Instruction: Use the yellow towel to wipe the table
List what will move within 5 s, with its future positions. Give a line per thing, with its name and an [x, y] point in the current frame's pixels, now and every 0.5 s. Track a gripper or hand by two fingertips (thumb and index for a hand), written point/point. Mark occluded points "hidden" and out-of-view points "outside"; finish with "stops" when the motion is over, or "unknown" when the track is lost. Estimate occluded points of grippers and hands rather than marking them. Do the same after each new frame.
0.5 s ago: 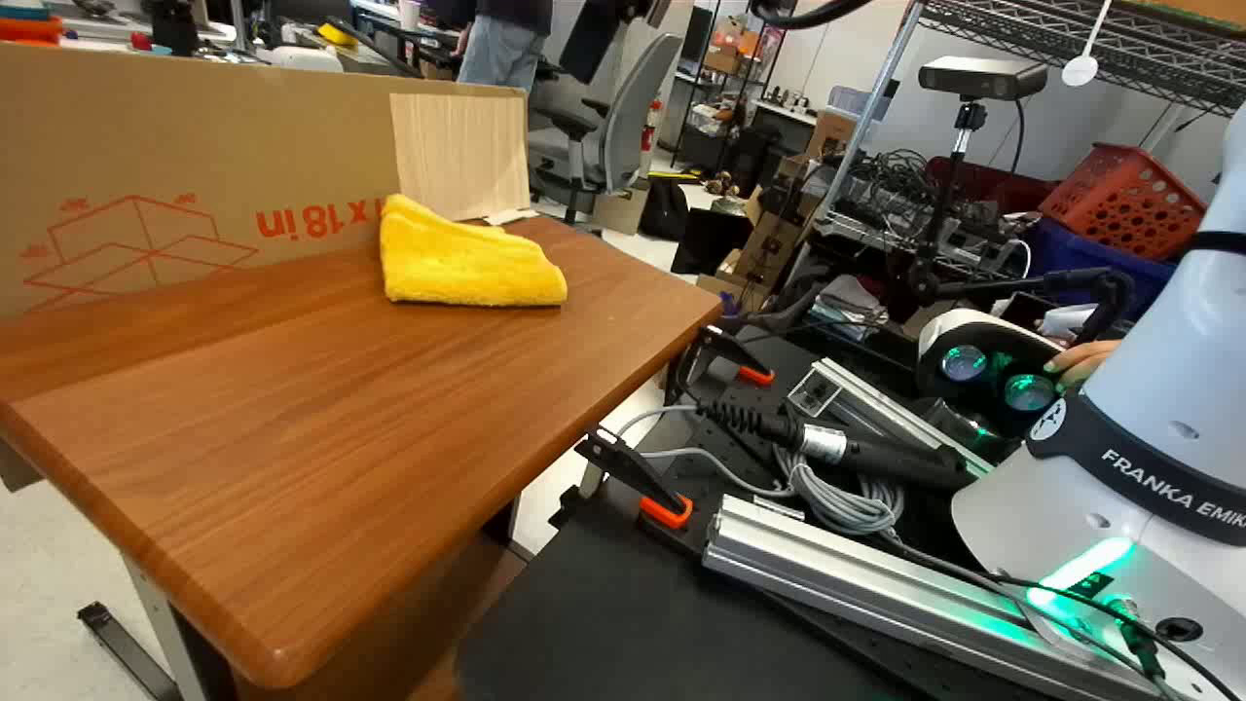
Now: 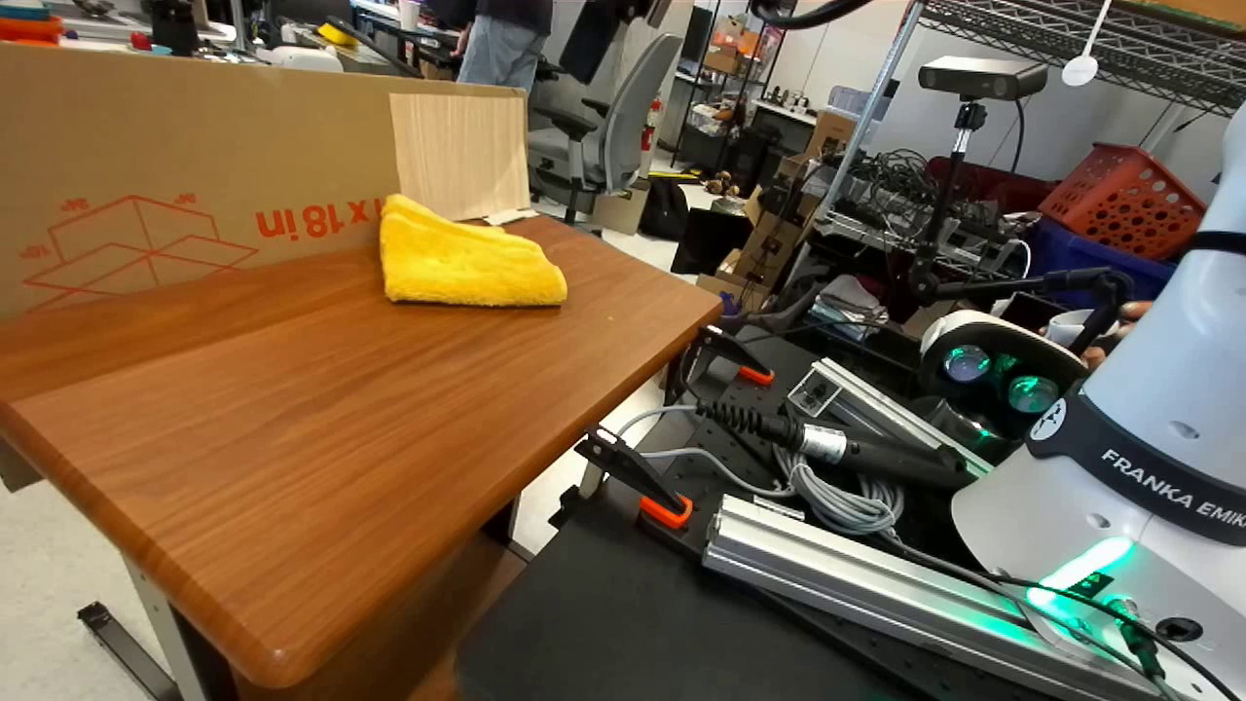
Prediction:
yellow towel: [463, 261] [463, 261] [463, 261] [463, 261] [463, 261] [463, 262] [483, 264] [514, 266] [555, 276] [596, 286] [619, 284]
human hand: [1084, 358]/[1121, 312] [1085, 359]/[1107, 310] [1086, 360]/[1094, 309] [1086, 360]/[1081, 308] outside outside outside outside outside outside outside
gripper: [569, 72]/[453, 22] [505, 25]/outside [471, 117]/[350, 78] [467, 177]/[353, 154] [482, 193]/[375, 178] [508, 242]/[419, 239] [508, 282]/[425, 281] [536, 298]/[460, 290] [584, 312]/[510, 303] [623, 323]/[551, 317] [649, 320]/[581, 310]

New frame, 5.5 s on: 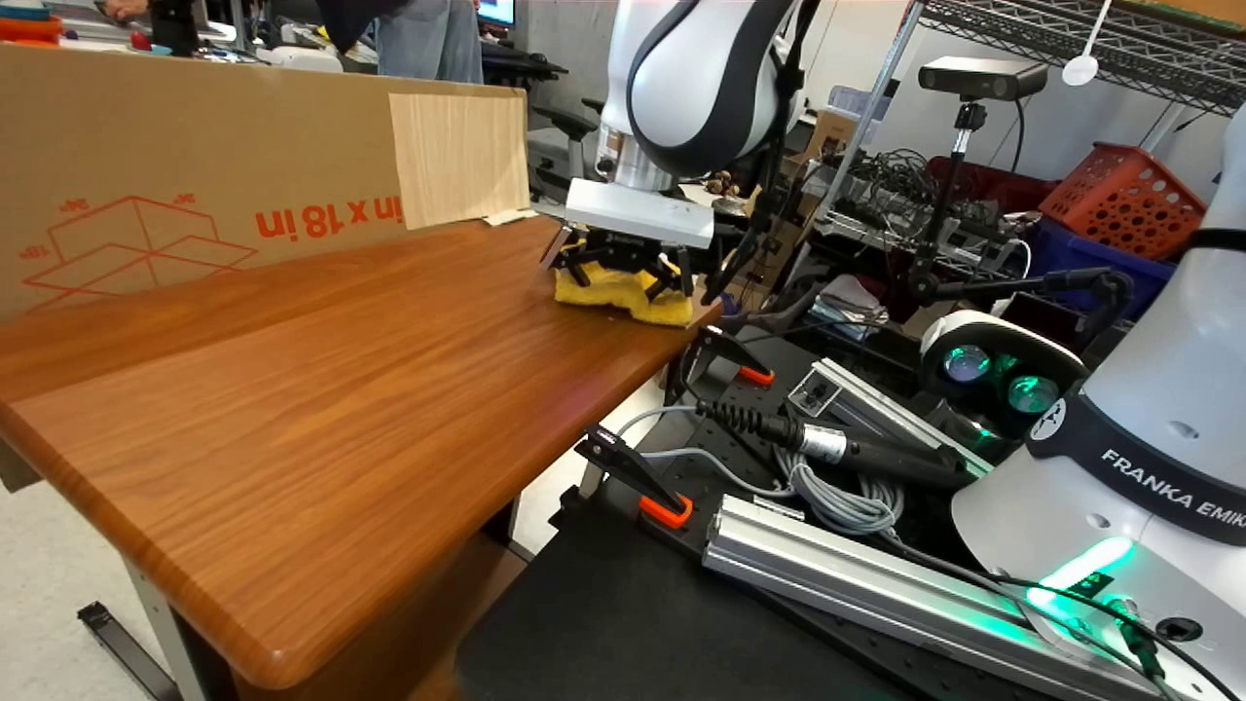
yellow towel: [619, 282] [523, 294] [420, 340] [352, 376] [386, 351] [486, 291] [528, 279] [541, 292] [517, 312] [480, 313] [477, 310]
gripper: [642, 316]/[574, 304] [555, 327]/[475, 319] [477, 376]/[371, 386] [430, 414]/[307, 448] [434, 377]/[321, 399] [523, 303]/[442, 305] [584, 304]/[511, 298] [604, 322]/[530, 316] [554, 350]/[467, 350] [520, 290]/[426, 278] [533, 205]/[440, 178]

